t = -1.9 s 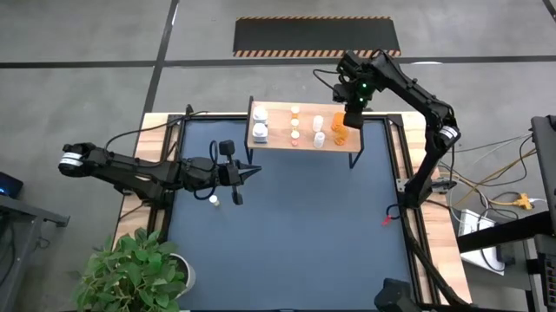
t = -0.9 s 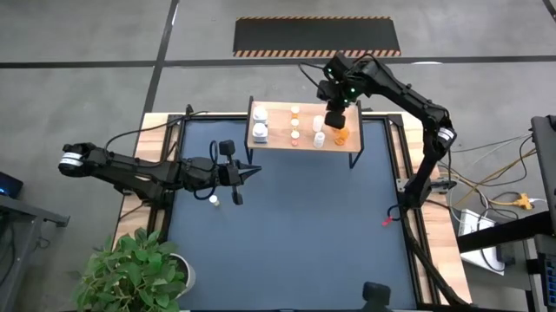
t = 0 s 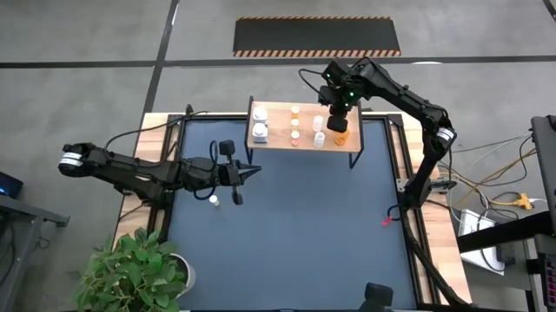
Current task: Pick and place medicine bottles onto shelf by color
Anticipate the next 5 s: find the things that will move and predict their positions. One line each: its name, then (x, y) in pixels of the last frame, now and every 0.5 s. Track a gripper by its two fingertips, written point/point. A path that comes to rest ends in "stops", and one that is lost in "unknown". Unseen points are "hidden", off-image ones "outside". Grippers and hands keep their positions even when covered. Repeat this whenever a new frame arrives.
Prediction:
robot's left gripper: (261, 168)/(261, 168) (261, 168)/(261, 168) (261, 168)/(261, 168) (261, 168)/(261, 168) (262, 171)/(262, 171) (256, 188)/(256, 188) (222, 199)/(222, 199) (213, 201)/(214, 201) stops
robot's right gripper: (330, 112)/(330, 112) (331, 113)/(331, 113) (328, 118)/(328, 118) (324, 164)/(324, 164) (323, 193)/(323, 193) (322, 204)/(322, 204) stops

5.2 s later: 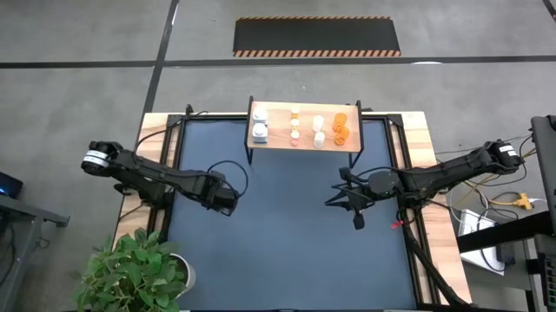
robot's left gripper: (211, 199)/(216, 201) (245, 209)/(248, 214) (282, 182)/(282, 189) (288, 112)/(291, 120) (288, 80)/(291, 87) (280, 92)/(281, 98) (282, 101)/(282, 107) (280, 106)/(280, 113) stops
robot's right gripper: (324, 204)/(324, 204) (333, 203)/(332, 203) (339, 199)/(339, 199) stops

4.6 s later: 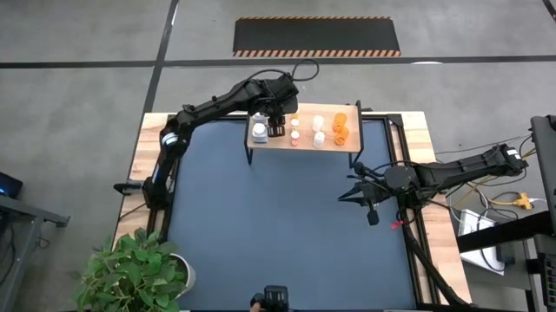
robot's left gripper: (280, 109)/(281, 118) (279, 105)/(280, 114) (286, 106)/(287, 115) (303, 160)/(301, 171) (296, 188)/(294, 200) (278, 177)/(277, 189) (261, 167)/(262, 178) (258, 166)/(259, 176) stops
robot's right gripper: (339, 199)/(339, 199) (339, 199)/(339, 199) (333, 200)/(333, 200) (325, 201)/(325, 201) (323, 194)/(323, 194) (310, 164)/(310, 164) (289, 126)/(289, 126) (281, 102)/(281, 102) (281, 101)/(281, 101) (278, 104)/(278, 104) (278, 107)/(278, 107)

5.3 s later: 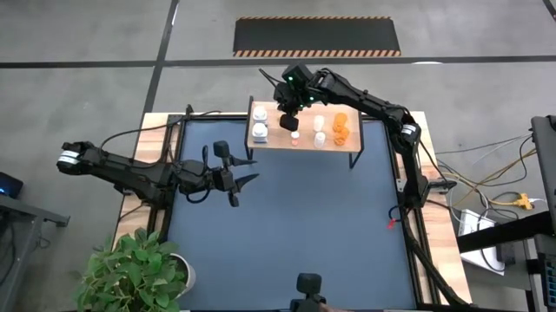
robot's right gripper: (278, 107)/(278, 107) (281, 103)/(281, 103) (284, 100)/(284, 100) (287, 101)/(287, 101) (290, 100)/(290, 100) (291, 99)/(291, 99) (293, 97)/(293, 97) (293, 96)/(293, 96) (292, 95)/(292, 95) (298, 111)/(298, 111) (307, 150)/(307, 150)

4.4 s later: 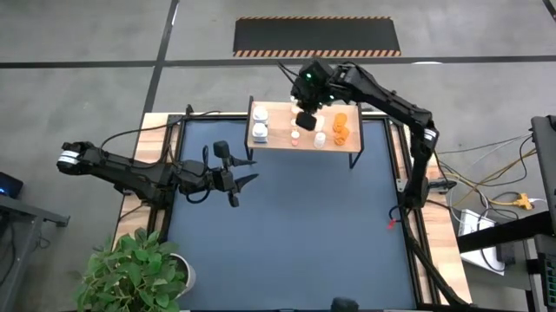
robot's right gripper: (297, 103)/(297, 103) (305, 144)/(305, 144) (315, 170)/(315, 170) (318, 174)/(318, 174) (311, 140)/(311, 140) (305, 111)/(305, 111) (303, 105)/(303, 105) (301, 108)/(301, 108) (300, 107)/(300, 107) (297, 108)/(297, 108) (301, 104)/(301, 104)

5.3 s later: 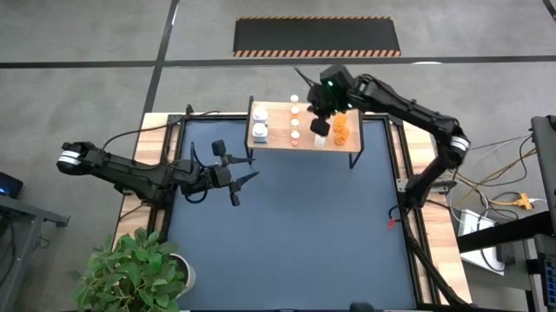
robot's left gripper: (256, 160)/(259, 171) (253, 166)/(255, 177) (234, 170)/(236, 181) (225, 169)/(227, 180) (219, 168)/(221, 178) (218, 171)/(219, 181) (221, 174)/(222, 183) (223, 176)/(224, 185) (224, 178)/(226, 187) stops
robot's right gripper: (307, 107)/(307, 107) (316, 152)/(316, 152) (336, 170)/(336, 170) (351, 175)/(351, 175) (356, 177)/(356, 177) (353, 184)/(353, 184) stops

